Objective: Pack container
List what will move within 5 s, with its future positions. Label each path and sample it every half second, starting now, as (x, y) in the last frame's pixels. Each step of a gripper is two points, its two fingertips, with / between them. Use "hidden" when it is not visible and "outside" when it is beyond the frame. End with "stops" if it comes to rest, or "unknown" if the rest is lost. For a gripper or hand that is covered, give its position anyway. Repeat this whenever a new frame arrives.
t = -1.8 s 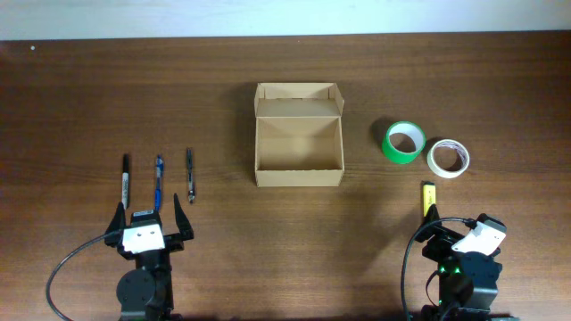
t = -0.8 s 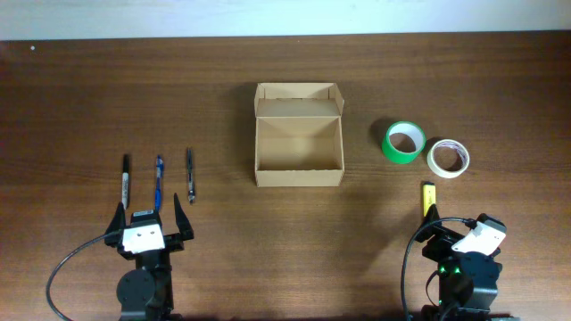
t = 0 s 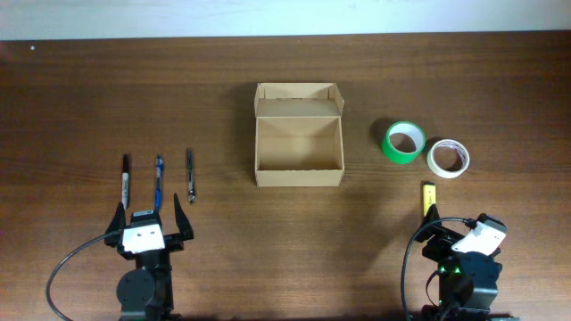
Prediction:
green tape roll: (403, 143) (403, 143) (403, 143) (403, 143) (403, 143) (403, 143) (403, 143) (398, 133) (373, 83) (325, 77) (278, 121)
robot's left gripper: (124, 204)/(174, 195) (139, 200)/(188, 198) (98, 123)/(154, 123) (101, 90)/(148, 89) (105, 92)/(151, 92) stops
robot's right gripper: (433, 208)/(475, 226) (425, 202)/(464, 216) (438, 174)/(488, 187) (451, 88)/(504, 101) (409, 121)/(443, 130) (405, 131)/(436, 138) (409, 139)/(427, 144) (414, 151)/(419, 152) (419, 116)/(419, 116) (323, 70)/(324, 70) (291, 114)/(291, 114)

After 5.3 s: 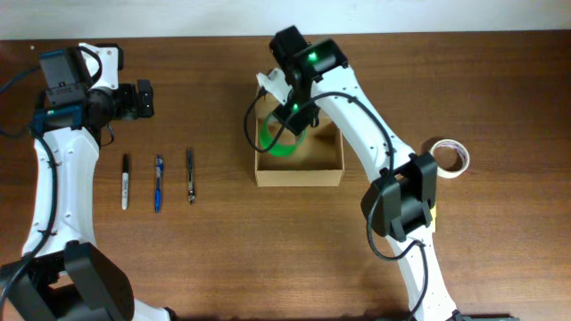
green tape roll: (282, 135) (281, 146) stops
white tape roll: (448, 159) (448, 159) (448, 159) (448, 159) (448, 159) (450, 159) (452, 160) (452, 162) (371, 140) (278, 113) (285, 138)
robot's right gripper: (294, 128)/(294, 127) (293, 138)/(294, 137) (294, 147)/(300, 140) (408, 47)/(439, 38) (470, 145)/(496, 156) (461, 156)/(484, 167) (456, 166)/(474, 176) (464, 173)/(465, 173) (432, 76)/(432, 76) (289, 100)/(290, 100) (294, 126)/(294, 125)

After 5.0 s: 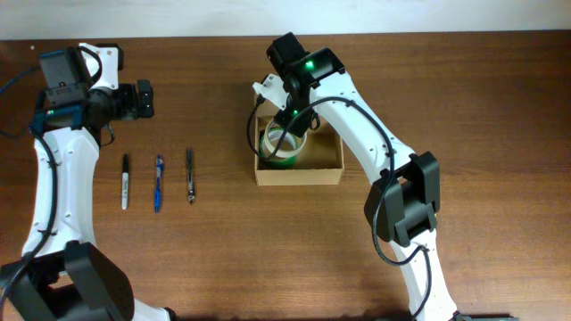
yellow highlighter: hidden (429, 207) hidden (429, 207) (429, 207) (429, 207) (433, 206) (372, 155) (311, 111) (303, 137) (305, 151)
robot's right gripper: (294, 126)/(294, 125) (287, 138)/(292, 132) (287, 120)/(302, 101) (440, 113)/(476, 109) (431, 191)/(461, 195) (423, 206)/(445, 209) (433, 206)/(435, 206) (420, 113)/(422, 112) (298, 114)/(299, 112) (299, 144)/(299, 143) (305, 156)/(305, 155)

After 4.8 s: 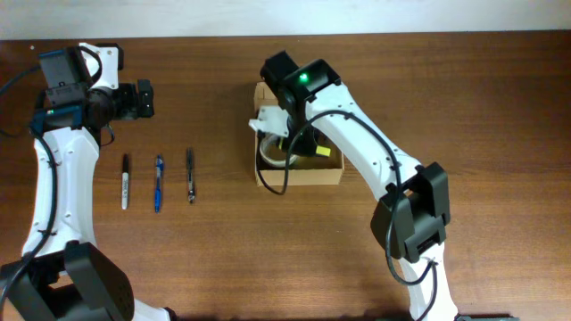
robot's left gripper: (106, 92)/(152, 92) (106, 92)/(152, 92) (106, 92)/(152, 92) (106, 92)/(152, 92) (106, 92)/(152, 92) (106, 92)/(152, 92) (119, 122)/(162, 119) (98, 168)/(144, 163) (104, 194)/(140, 186) (114, 190)/(143, 187) (130, 184)/(130, 184)
robot's right gripper: (302, 150)/(302, 148) (305, 157)/(305, 155) (301, 159)/(301, 157) (302, 170)/(303, 162) (299, 161)/(305, 139) (422, 70)/(464, 60) (498, 82)/(548, 95) stops

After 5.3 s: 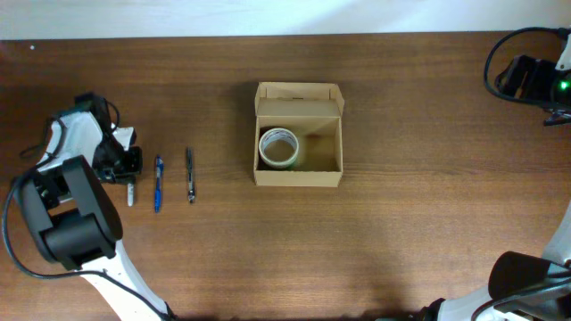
grey marker with black cap: (130, 177) hidden hidden (302, 157) hidden (304, 169) stops
robot's left gripper: (133, 182)/(134, 182) (153, 84)/(153, 84) (292, 128)/(292, 128) (294, 159)/(294, 159) (301, 159)/(301, 170) (278, 119)/(284, 132) (152, 143)/(174, 145) (156, 187)/(178, 183) (158, 184)/(174, 181) (151, 187)/(167, 184) (160, 189)/(161, 189)

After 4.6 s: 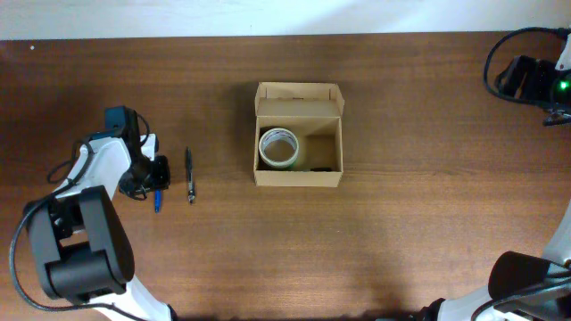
blue pen: (158, 184) (159, 184) (159, 184) (161, 183) (196, 84) hidden hidden (303, 172) stops
robot's left gripper: (153, 189)/(167, 186) (160, 189)/(160, 189) (154, 191)/(166, 189) (163, 188)/(163, 188) (210, 93)/(210, 93) (286, 144)/(286, 144) (288, 162)/(288, 162) (293, 154)/(294, 173) (229, 97)/(243, 115) (169, 168)/(189, 169) (184, 181)/(200, 179)

